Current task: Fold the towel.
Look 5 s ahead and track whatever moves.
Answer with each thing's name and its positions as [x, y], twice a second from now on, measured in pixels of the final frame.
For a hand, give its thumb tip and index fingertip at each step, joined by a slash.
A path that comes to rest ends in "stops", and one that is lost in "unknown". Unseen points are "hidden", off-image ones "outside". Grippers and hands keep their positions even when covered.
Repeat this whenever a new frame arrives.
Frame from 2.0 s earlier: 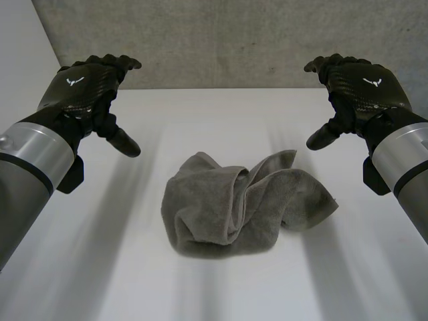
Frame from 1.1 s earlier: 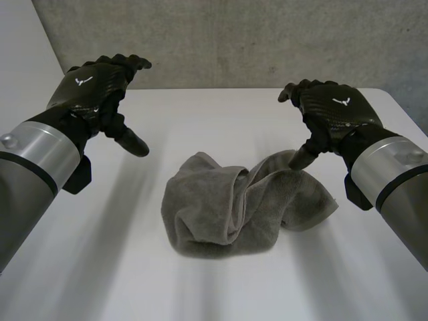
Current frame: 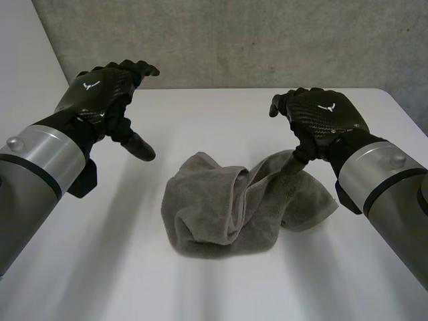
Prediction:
gray towel: [239, 204] [239, 204] [239, 204] [235, 202] [226, 140] [214, 150] [203, 181] [196, 188] [196, 189] [194, 169] [210, 174]
left robot hand: [151, 156]/[157, 73] [153, 157]/[159, 75] [179, 181]/[200, 120] [188, 187]/[206, 152] [163, 113]/[171, 91] [149, 136]/[159, 109] [139, 188]/[154, 152] [151, 186]/[164, 159] [156, 191]/[170, 173] [153, 135]/[167, 117] [132, 149]/[147, 127]
right robot hand: [285, 172]/[272, 114] [283, 175]/[268, 110] [312, 192]/[296, 139] [319, 189]/[306, 160] [322, 89]/[310, 67] [312, 113]/[299, 91] [299, 173]/[283, 149] [299, 192]/[281, 167] [299, 192]/[281, 167] [297, 118]/[285, 96] [312, 129]/[297, 100]

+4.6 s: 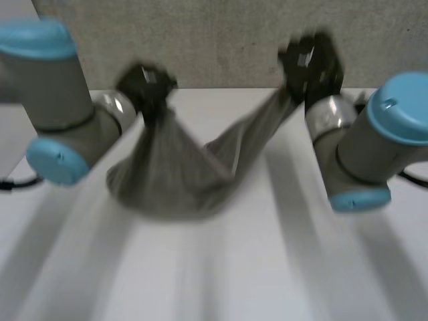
gray towel: [194, 164] [213, 176] [233, 189] [243, 196] [240, 197] [237, 198] [235, 196] [225, 189] [227, 190] stops
left robot hand: [152, 121]/[166, 102] [127, 156]/[142, 134] [102, 191]/[118, 166] [90, 205]/[106, 179] [101, 187]/[116, 163] [122, 171]/[134, 149] [120, 171]/[132, 150] [116, 172]/[127, 151] [109, 180]/[120, 158] [103, 187]/[115, 164] [101, 184]/[113, 162]
right robot hand: [296, 99]/[286, 78] [316, 136]/[300, 105] [335, 173]/[313, 133] [341, 219]/[316, 173] [329, 266]/[306, 221] [326, 270]/[306, 225] [325, 272]/[304, 230] [327, 249]/[310, 219] [329, 249]/[314, 223] [330, 257]/[315, 232] [331, 257]/[316, 234]

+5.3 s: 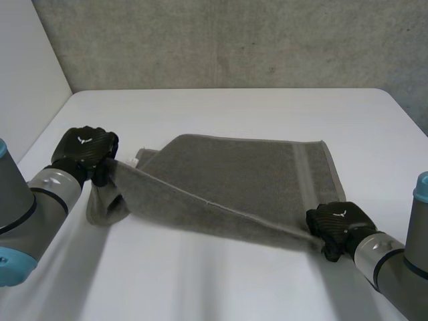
gray towel: [229, 191] [234, 132] [223, 172] [214, 152] [213, 149] [221, 165] [220, 167] [220, 169] [220, 169] [226, 170] [254, 172]
left robot hand: [100, 183]/[111, 161] [55, 110]/[68, 81] [95, 118]/[107, 98] [101, 144]/[112, 123] [94, 175]/[107, 152] [90, 193]/[107, 162] [120, 174]/[138, 135] [141, 152]/[158, 103] [122, 165]/[140, 106] [119, 188]/[138, 127] [119, 190]/[138, 128]
right robot hand: [332, 257]/[316, 235] [387, 115]/[366, 89] [335, 122]/[316, 100] [319, 148]/[302, 126] [327, 177]/[310, 152] [345, 188]/[325, 159] [324, 166]/[306, 135] [313, 138]/[296, 99] [338, 168]/[324, 117] [351, 202]/[339, 172] [395, 175]/[385, 153]

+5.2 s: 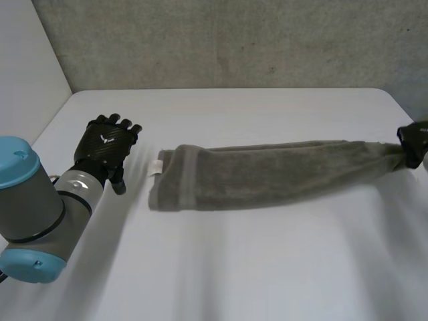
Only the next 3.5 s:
gray towel: [265, 173] [223, 175] [215, 175] [215, 175] [215, 175] [215, 180] [212, 189] [209, 198]
left robot hand: [120, 191]/[138, 128] [124, 176]/[141, 113] [162, 176]/[182, 114] [202, 185]/[221, 126] [186, 187]/[196, 132] [165, 190]/[170, 133] [166, 190]/[173, 130] [167, 191]/[175, 127]
right robot hand: [413, 165]/[403, 146] [221, 187]/[203, 159] [228, 195]/[206, 146] [281, 200]/[265, 154] [279, 205]/[265, 174] [276, 206]/[262, 174] [260, 200]/[243, 155] [244, 194]/[224, 137]

